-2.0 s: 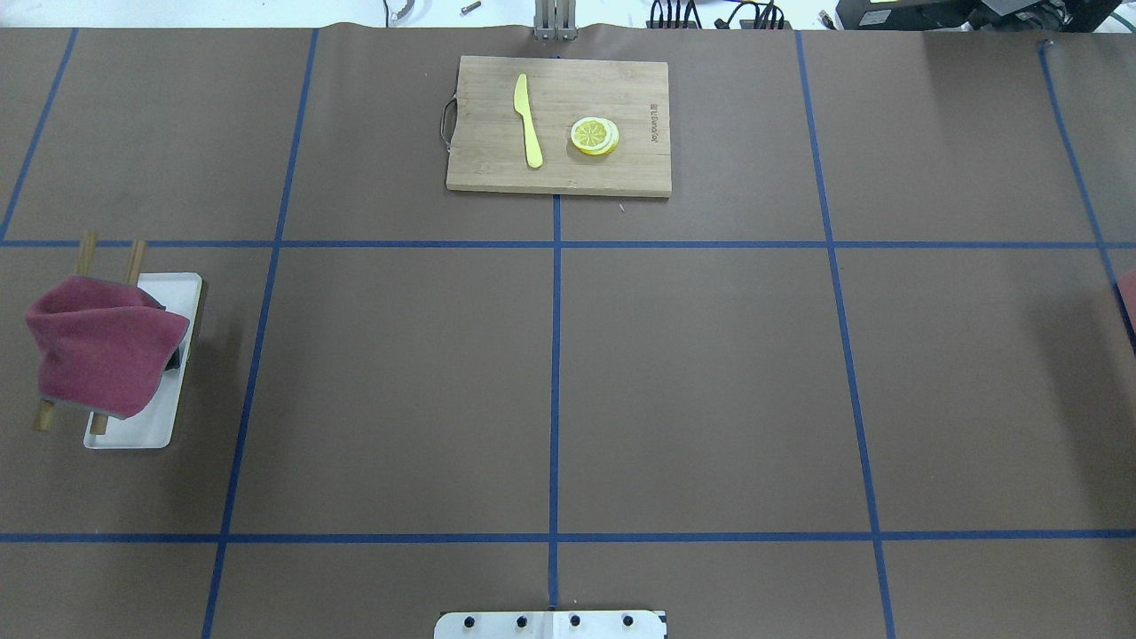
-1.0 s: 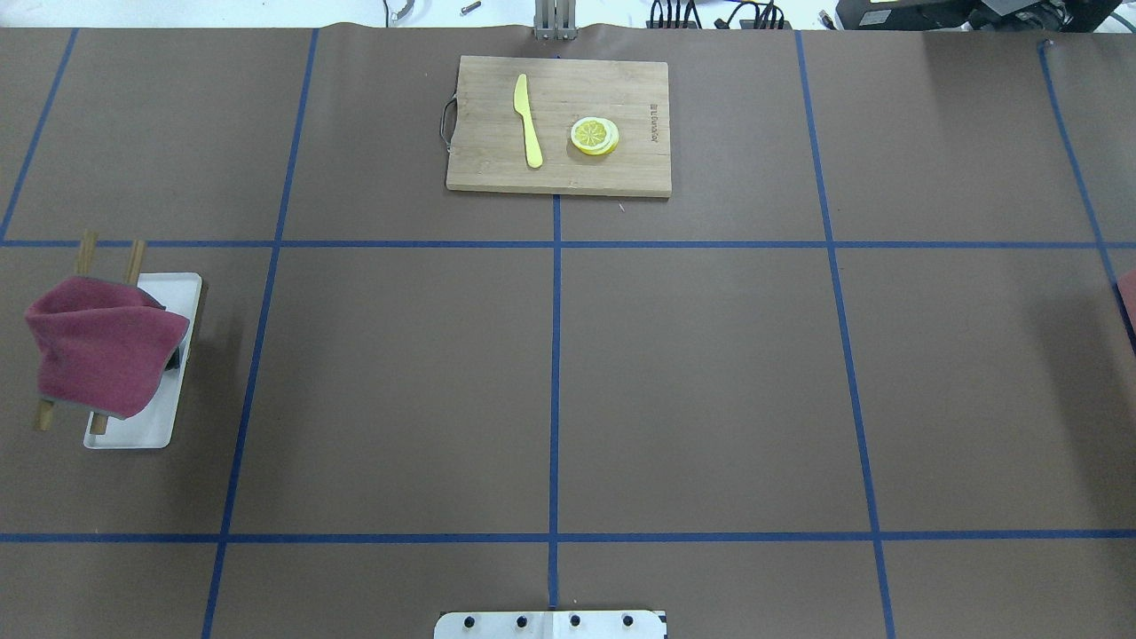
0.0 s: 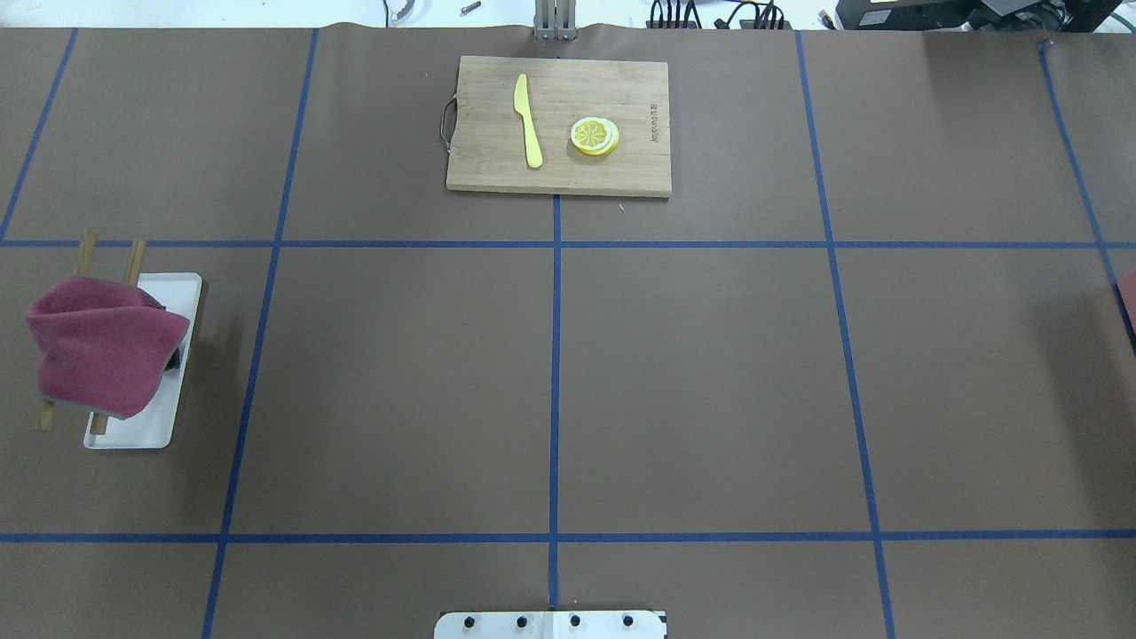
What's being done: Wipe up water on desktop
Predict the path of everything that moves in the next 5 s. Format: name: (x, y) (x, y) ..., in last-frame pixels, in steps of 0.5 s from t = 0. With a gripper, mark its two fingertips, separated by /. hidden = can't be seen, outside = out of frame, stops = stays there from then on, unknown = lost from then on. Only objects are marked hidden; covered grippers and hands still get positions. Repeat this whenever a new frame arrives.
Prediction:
pink and grey cloth: (105, 344) (105, 344) (105, 344) (105, 344) (105, 344) (113, 330) (123, 312) (133, 294) (280, 217) (404, 143) (504, 123)
robot's left gripper: outside outside outside/(57, 286) (6, 302)/(68, 301) (15, 308)/(63, 307) (43, 310)/(48, 309) (68, 285)/(69, 285) (153, 186)/(153, 185) (276, 110)/(276, 109) (399, 55)/(399, 55) (501, 25)/(501, 24)
robot's right gripper: outside outside outside outside outside outside outside outside outside (1037, 237)/(1076, 221) (924, 231)/(961, 207)

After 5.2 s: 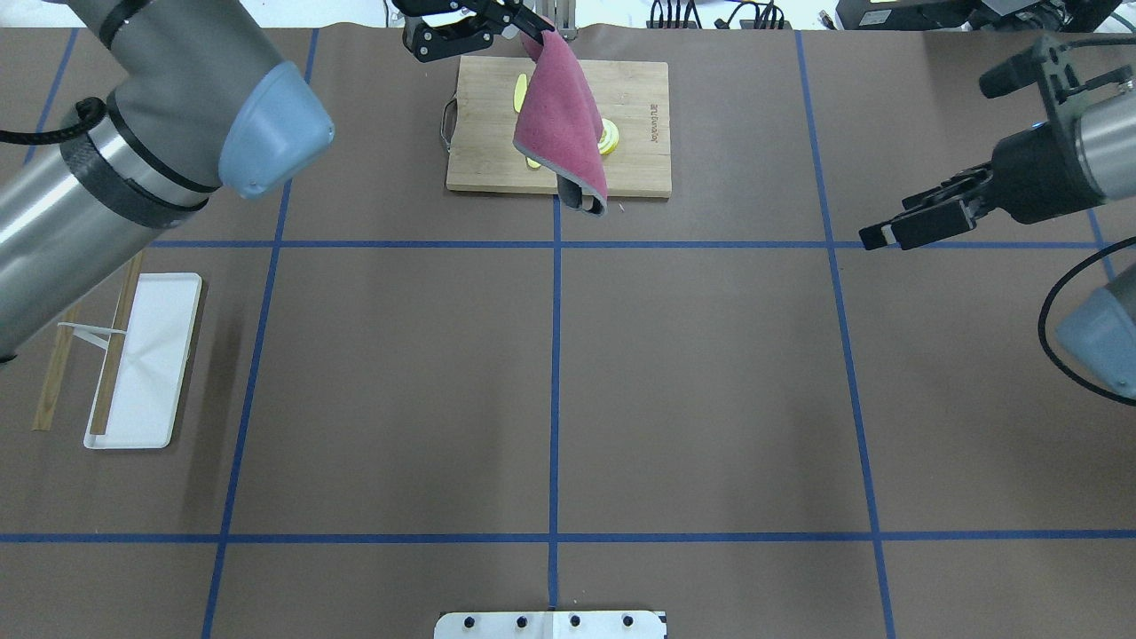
pink and grey cloth: (559, 121) (607, 156) (627, 178) (629, 190) (634, 183) (635, 163) (628, 158) (621, 173) (624, 176) (620, 191) (633, 207)
robot's left gripper: (543, 37)/(543, 37) (601, 74)/(602, 73) (631, 103)/(631, 103) (640, 122)/(640, 121) (641, 111)/(641, 111) (636, 79)/(636, 79) (630, 78)/(630, 77) (619, 91)/(619, 91) (625, 101)/(625, 100) (628, 119)/(628, 119) (626, 125)/(626, 124)
robot's right gripper: (856, 243)/(895, 214) (709, 267)/(758, 231) (632, 274)/(689, 238) (601, 269)/(659, 235) (603, 265)/(662, 235) (590, 286)/(655, 258) (584, 284)/(647, 260) (581, 265)/(644, 244) (581, 252)/(639, 236) (590, 238)/(620, 232) (608, 233)/(610, 233)

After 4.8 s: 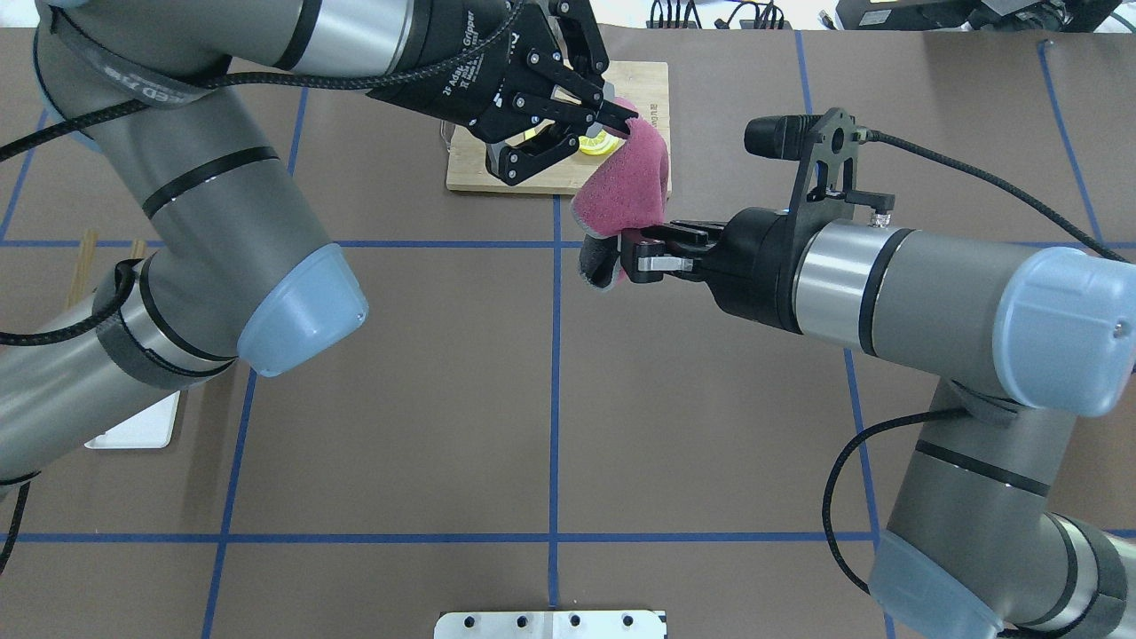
pink and grey cloth: (621, 192) (651, 229) (702, 258) (773, 283) (789, 326) (743, 358) (692, 375) (749, 363) (850, 350) (760, 372) (653, 395)
robot's left gripper: (627, 123)/(627, 122) (621, 129)/(624, 123) (535, 109)/(571, 18) (354, 65)/outside (206, 37)/outside (82, 29)/outside outside/(2, 79) outside outside stops
robot's right gripper: (605, 233)/(607, 233) (622, 238)/(624, 237) (700, 254)/(702, 253) (814, 286)/(816, 286) (791, 331)/(793, 330) (705, 373)/(707, 373) (670, 399)/(672, 398) (773, 379)/(775, 379) (876, 364)/(878, 363) (769, 385)/(771, 385) (651, 409)/(653, 409)

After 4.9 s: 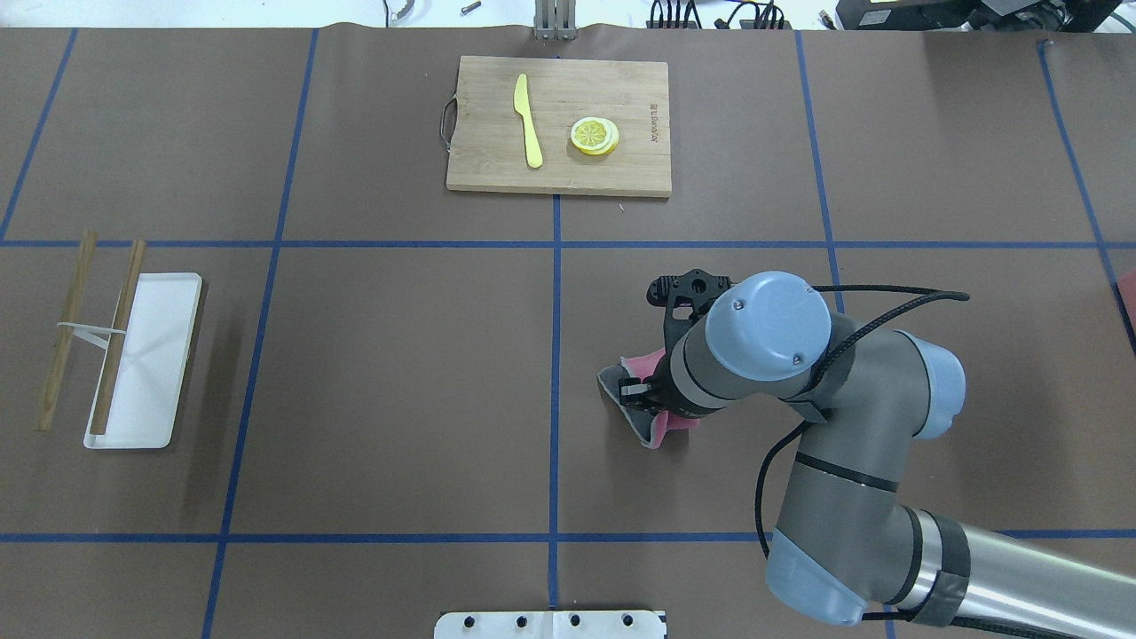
pink and grey cloth: (653, 396) (655, 393) (798, 355) (961, 313) (1124, 309) hidden hidden hidden hidden hidden hidden
robot's right gripper: (657, 407)/(659, 407) (705, 396)/(707, 396) (849, 374)/(851, 374) (968, 331)/(970, 331) outside outside outside outside outside outside outside

